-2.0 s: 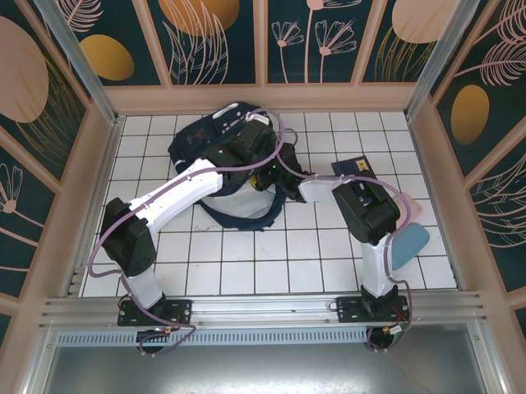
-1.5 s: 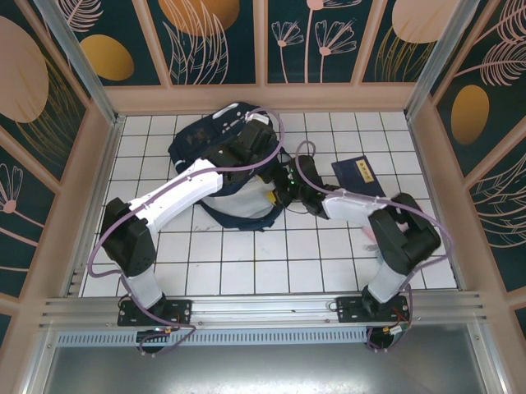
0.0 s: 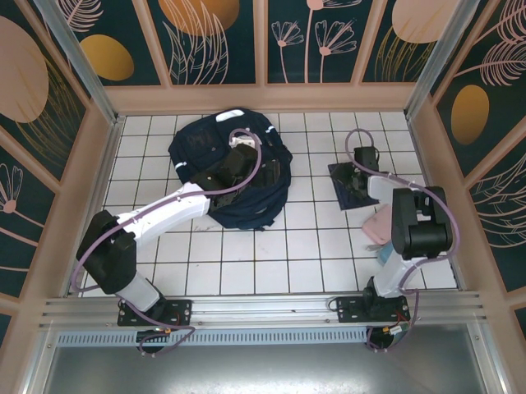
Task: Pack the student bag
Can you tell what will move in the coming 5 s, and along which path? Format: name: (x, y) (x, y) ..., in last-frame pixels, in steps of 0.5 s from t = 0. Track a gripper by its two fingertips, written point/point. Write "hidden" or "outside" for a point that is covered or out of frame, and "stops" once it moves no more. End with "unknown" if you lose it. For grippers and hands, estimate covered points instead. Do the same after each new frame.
dark blue book with yellow label: (353, 185) (329, 207) (329, 207) (329, 207) (325, 206) (320, 206) (323, 204) (323, 204) (306, 200) (292, 195) (292, 195)
left gripper: (277, 170)/(275, 181) (290, 174)/(288, 183) (315, 185)/(312, 193) (318, 194)/(314, 200) (316, 197)/(313, 203) (314, 199)/(311, 204) (319, 190)/(316, 197) (319, 188)/(315, 194) (300, 186)/(296, 192) (283, 184)/(280, 191) (288, 185)/(285, 191)
right gripper: (333, 173)/(337, 180) (322, 184)/(326, 190) (337, 191)/(340, 198) (336, 198)/(340, 204) (334, 200)/(337, 206) (331, 201)/(334, 207) (331, 201)/(334, 207) (326, 202)/(330, 208) (315, 198)/(319, 206) (305, 195)/(310, 204) (305, 195)/(310, 204)

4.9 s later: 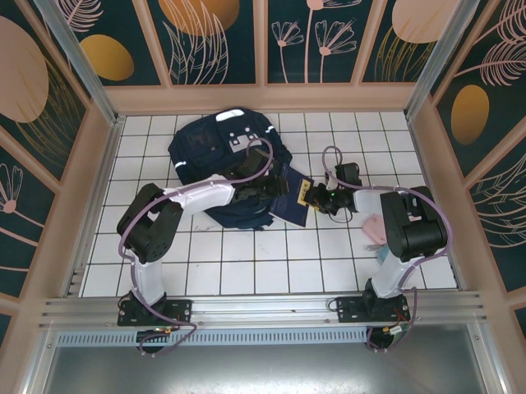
dark blue book with yellow label: (292, 195) (294, 195) (293, 193) (290, 176) (284, 138) (284, 135) (280, 133) (276, 133) (276, 133) (277, 134) (311, 137)
left gripper: (288, 185)/(284, 192) (291, 184)/(288, 189) (292, 183)/(289, 186) (286, 172)/(285, 175) (276, 142)/(275, 145) (274, 139)/(273, 142) (269, 137)/(269, 140) (266, 136)/(265, 140) (266, 136)/(265, 140) (267, 135)/(266, 145) (271, 156)/(268, 170)
right gripper: (305, 195)/(310, 204) (305, 195)/(310, 204) (306, 195)/(312, 205) (311, 188)/(320, 201) (309, 168)/(320, 191) (299, 159)/(299, 180) (296, 152)/(291, 170) (296, 151)/(292, 166) (293, 149)/(291, 161) (292, 149)/(291, 157) (321, 152)/(321, 157)

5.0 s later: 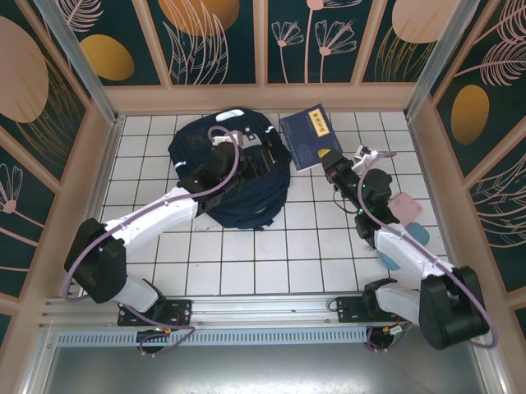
dark blue book with yellow label: (311, 137) (339, 158) (339, 162) (338, 167) (328, 174) (299, 190) (275, 184) (256, 172) hidden hidden hidden
left gripper: (271, 156)/(268, 170) (278, 178)/(273, 190) (274, 183)/(270, 190) (271, 184)/(268, 187) (272, 167)/(269, 170) (271, 158)/(269, 161) stops
right gripper: (321, 152)/(321, 157) (344, 169)/(344, 174) (344, 172)/(344, 176) (344, 175)/(344, 180) (336, 183)/(337, 187) (311, 195)/(312, 199) (288, 187)/(289, 192) (266, 174)/(267, 178) (254, 169)/(255, 174) (257, 171)/(257, 182) (259, 173)/(259, 189)

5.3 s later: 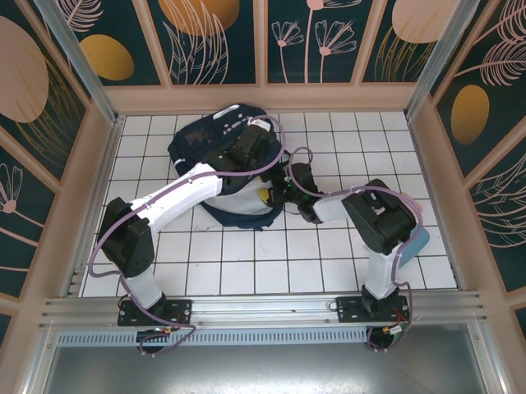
navy blue backpack: (230, 166) (231, 167) (231, 167) (231, 167) (241, 164) (250, 160) stops
left gripper: (270, 157)/(267, 160) (270, 152)/(264, 160) (238, 163)/(233, 175) (216, 173)/(212, 184) (224, 180)/(221, 189) (232, 186)/(229, 195) (236, 201)/(232, 206) stops
right gripper: (261, 175)/(260, 194) (293, 196)/(298, 214) (279, 180)/(289, 196) (256, 181)/(265, 195) (273, 170)/(280, 181) (290, 159)/(295, 167) stops

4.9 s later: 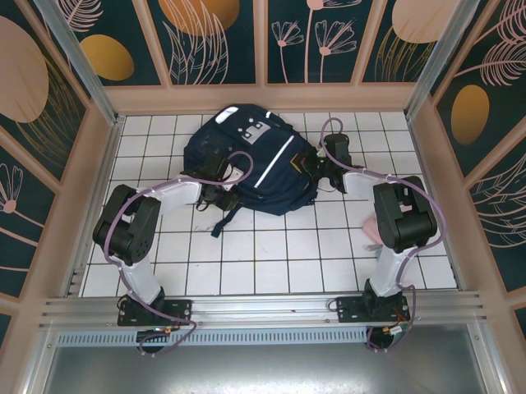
left gripper: (238, 201)/(233, 207) (235, 205)/(232, 209) (234, 202)/(231, 205) (244, 204)/(241, 207) (260, 209)/(257, 212) (279, 210)/(276, 215) (277, 202)/(273, 210) (256, 194)/(252, 203) (245, 193)/(244, 203) (248, 193)/(245, 203) (249, 195)/(245, 205)
right gripper: (292, 160)/(296, 166) (292, 160)/(296, 166) (292, 160)/(296, 166) (292, 160)/(296, 166) (292, 160)/(296, 166) (295, 167)/(302, 177) (294, 186)/(301, 199) (283, 204)/(284, 214) (275, 206)/(277, 216) stops

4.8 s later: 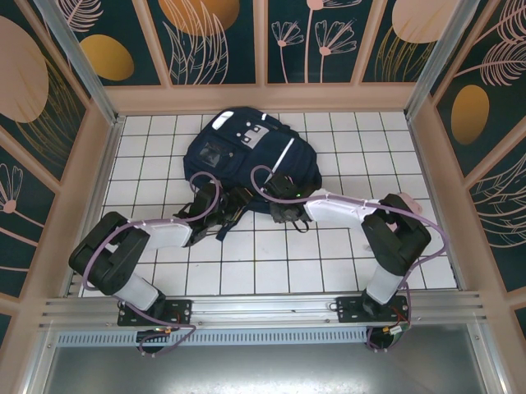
navy blue backpack: (251, 163) (251, 163) (250, 162) (247, 161) (240, 160) (233, 163) (226, 165) stops
left gripper: (250, 194)/(246, 204) (248, 198)/(244, 207) (247, 200)/(244, 206) (239, 199)/(237, 203) (219, 187)/(217, 190) (206, 180)/(205, 184) (210, 192)/(208, 196) (209, 199)/(207, 203) (208, 206)/(206, 210) (210, 208)/(207, 212) (210, 210)/(208, 213)
right gripper: (272, 207)/(275, 217) (274, 209)/(275, 214) (276, 208)/(278, 213) (284, 204)/(286, 208) (288, 200)/(290, 204) (269, 203)/(272, 210) (247, 206)/(253, 217) (236, 210)/(243, 220) (230, 212)/(238, 222) (244, 207)/(250, 215) (253, 204)/(257, 211)

